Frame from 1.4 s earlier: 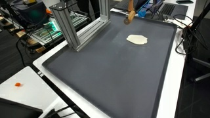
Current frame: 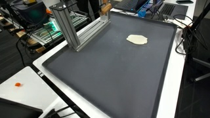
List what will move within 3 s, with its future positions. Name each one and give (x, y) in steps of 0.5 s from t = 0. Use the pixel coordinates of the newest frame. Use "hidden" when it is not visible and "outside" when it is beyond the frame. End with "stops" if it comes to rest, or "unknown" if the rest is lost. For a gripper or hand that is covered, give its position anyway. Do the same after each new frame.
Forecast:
wooden dough roller: (105, 7) (102, 6) (99, 6) stops

